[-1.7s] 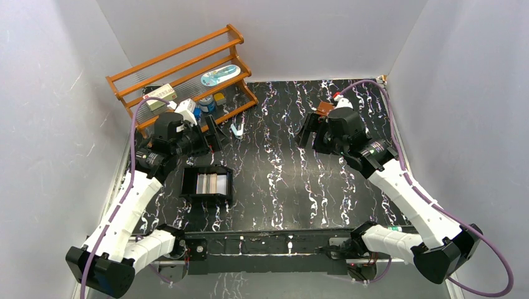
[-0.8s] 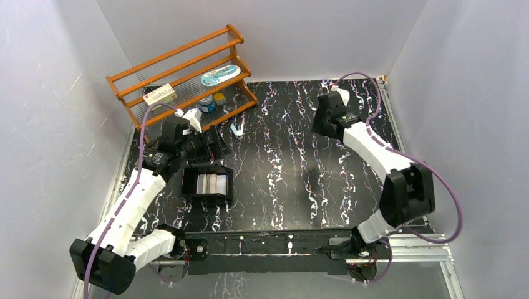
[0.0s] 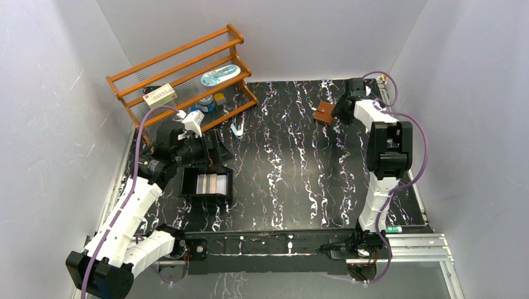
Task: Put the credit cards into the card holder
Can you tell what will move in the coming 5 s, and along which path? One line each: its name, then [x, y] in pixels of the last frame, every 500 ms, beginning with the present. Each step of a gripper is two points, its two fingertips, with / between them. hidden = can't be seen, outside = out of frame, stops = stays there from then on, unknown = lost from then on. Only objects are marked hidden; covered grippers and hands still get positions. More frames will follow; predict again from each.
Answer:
brown leather card holder: [325, 112] [317, 122] [309, 132] [293, 148] [274, 156] [265, 159] [271, 172] [277, 179] stops
robot's left gripper: [215, 157]/[233, 156] [219, 159]/[235, 156] [219, 156]/[233, 153] [226, 156]/[237, 152] [249, 153]/[255, 151] [259, 156]/[267, 154] [261, 175]/[270, 174] [267, 183]/[276, 183] [268, 180]/[272, 181] [266, 178]/[273, 179] [272, 174]/[279, 175]
robot's right gripper: [333, 116]/[341, 121] [328, 115]/[334, 120] [328, 122]/[328, 122] [299, 155]/[299, 155] [281, 157]/[281, 157] [272, 163]/[272, 163] [282, 176]/[282, 176] [285, 183]/[285, 183] stops

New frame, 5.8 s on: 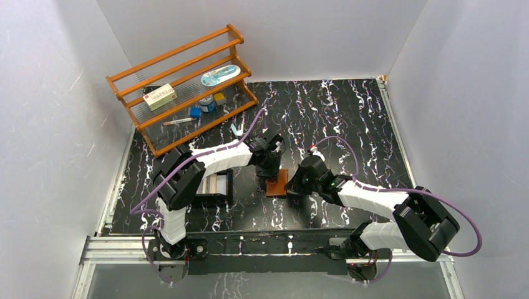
brown leather card holder: [277, 183] [277, 183] [278, 182] [282, 182] [283, 183] [285, 180] [284, 180] [288, 181] stops
robot's left gripper: [271, 179]/[277, 180] [272, 181]/[274, 181] [268, 184]/[268, 184] [272, 179]/[272, 179] [277, 174]/[277, 174] [268, 178]/[268, 178] [265, 180]/[265, 180] [260, 181]/[260, 181] [255, 184]/[256, 184] [267, 169]/[272, 170] [274, 168]/[280, 168]
robot's right gripper: [287, 187]/[287, 187] [287, 187]/[287, 187] [289, 185]/[289, 185] [285, 173]/[299, 176] [281, 179]/[294, 181] [283, 179]/[296, 181] [287, 176]/[297, 177] [300, 182]/[308, 184] [301, 183]/[304, 184] stops

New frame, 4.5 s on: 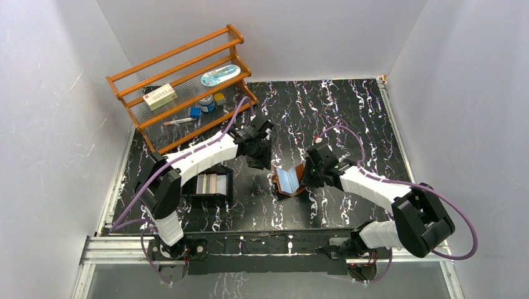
robot's left gripper: [264, 169]/[270, 169] [268, 169]/[274, 169] [289, 168]/[290, 168] [286, 178]/[287, 178] [291, 176]/[292, 176] [291, 177]/[293, 177] [275, 189]/[277, 189] [271, 186]/[272, 186] stops
robot's right gripper: [300, 183]/[302, 184] [300, 183]/[302, 183] [300, 182]/[302, 183] [295, 173]/[303, 175] [288, 176]/[293, 177] [290, 180]/[295, 181] [301, 188]/[305, 188] [298, 190]/[303, 191] [287, 177]/[292, 178] [299, 175]/[305, 176] [304, 176]/[304, 176]

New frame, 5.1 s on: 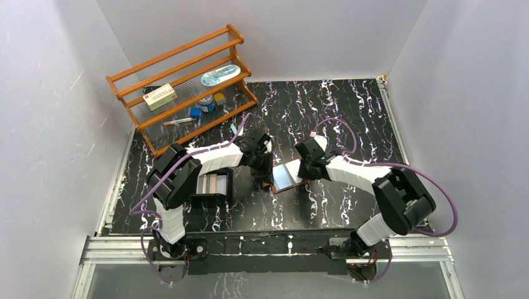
robot's left gripper: [271, 181]/[272, 181] [270, 180]/[271, 180] [270, 180]/[271, 180] [270, 180]/[271, 180] [268, 179]/[270, 179] [259, 168]/[262, 168] [216, 163]/[223, 162] [196, 176]/[204, 175] [195, 180]/[203, 180] [201, 179]/[206, 179] [205, 177]/[208, 177]
robot's right gripper: [304, 176]/[304, 176] [302, 187]/[307, 189] [296, 175]/[303, 177] [281, 174]/[288, 175] [284, 178]/[297, 179] stops

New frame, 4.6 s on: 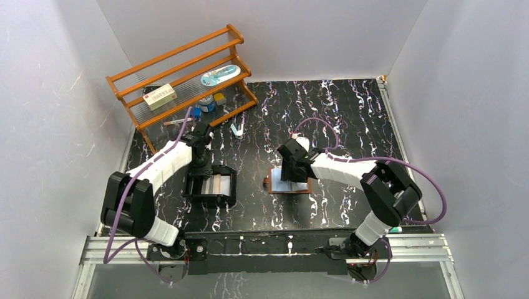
black box of cards: [211, 185] [211, 185] [212, 185] [212, 185] [213, 185] [213, 185] [214, 185] [216, 185] [221, 185] stops

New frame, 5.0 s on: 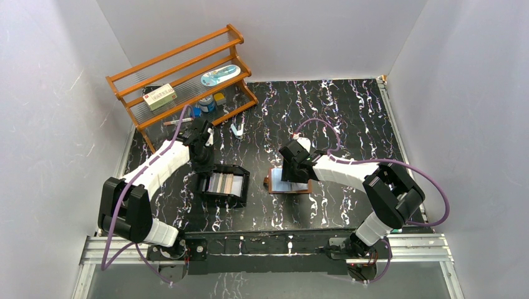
black credit card: [207, 181] [208, 181] [209, 181] [210, 181] [210, 181] [208, 177] [213, 167] [224, 156] [246, 156] [256, 156] [259, 155]
robot's left gripper: [212, 175]/[212, 175] [212, 175]/[212, 175] [213, 175]/[213, 175] [213, 175]/[214, 175] [214, 175]/[215, 175] [212, 172]/[212, 172] [211, 161]/[211, 161] [227, 149]/[227, 149] [244, 151]/[244, 151] [252, 149]/[252, 149] [253, 149]/[253, 149]
robot's right gripper: [285, 179]/[297, 180] [285, 179]/[297, 180] [285, 179]/[297, 180] [285, 179]/[297, 180] [285, 179]/[297, 180] [285, 179]/[296, 180] [282, 181]/[294, 182] [281, 177]/[293, 179] [275, 165]/[282, 168] [269, 158]/[271, 162] [268, 158]/[269, 161]

